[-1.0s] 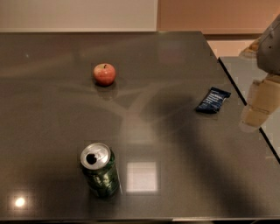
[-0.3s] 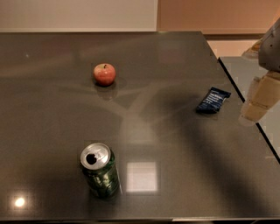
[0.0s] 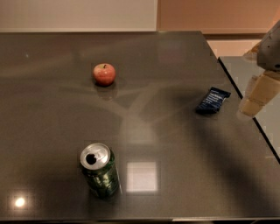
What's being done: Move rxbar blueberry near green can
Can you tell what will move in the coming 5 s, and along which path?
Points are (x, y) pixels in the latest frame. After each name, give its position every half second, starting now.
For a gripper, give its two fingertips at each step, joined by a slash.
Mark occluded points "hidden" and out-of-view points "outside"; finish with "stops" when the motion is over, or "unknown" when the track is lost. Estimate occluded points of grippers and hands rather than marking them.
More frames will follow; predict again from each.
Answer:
dark blue snack bar: (213, 101) (213, 101) (213, 101) (213, 101) (213, 101) (213, 101) (213, 100) (210, 99) (207, 99) (194, 98) (176, 102)
robot gripper: (243, 117)/(245, 57) (238, 114)/(245, 61) (233, 114)/(241, 65) (228, 115)/(235, 70) (222, 116)/(229, 75) (216, 115)/(224, 77) (212, 114)/(218, 84) (208, 109)/(213, 88) (205, 108)/(209, 89) (192, 106)/(194, 90) (175, 105)/(175, 96)

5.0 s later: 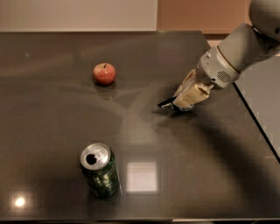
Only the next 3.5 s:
dark blue snack bar: (176, 102) (145, 138) (143, 140) (140, 146) (137, 153) (138, 157) (139, 162) (140, 165)
robot gripper: (175, 105)/(175, 96) (145, 139)/(145, 129) (143, 141)/(143, 132) (141, 146)/(139, 139) (138, 154)/(136, 146) (141, 161)/(135, 146) (143, 169)/(133, 145) (145, 175)/(132, 145)

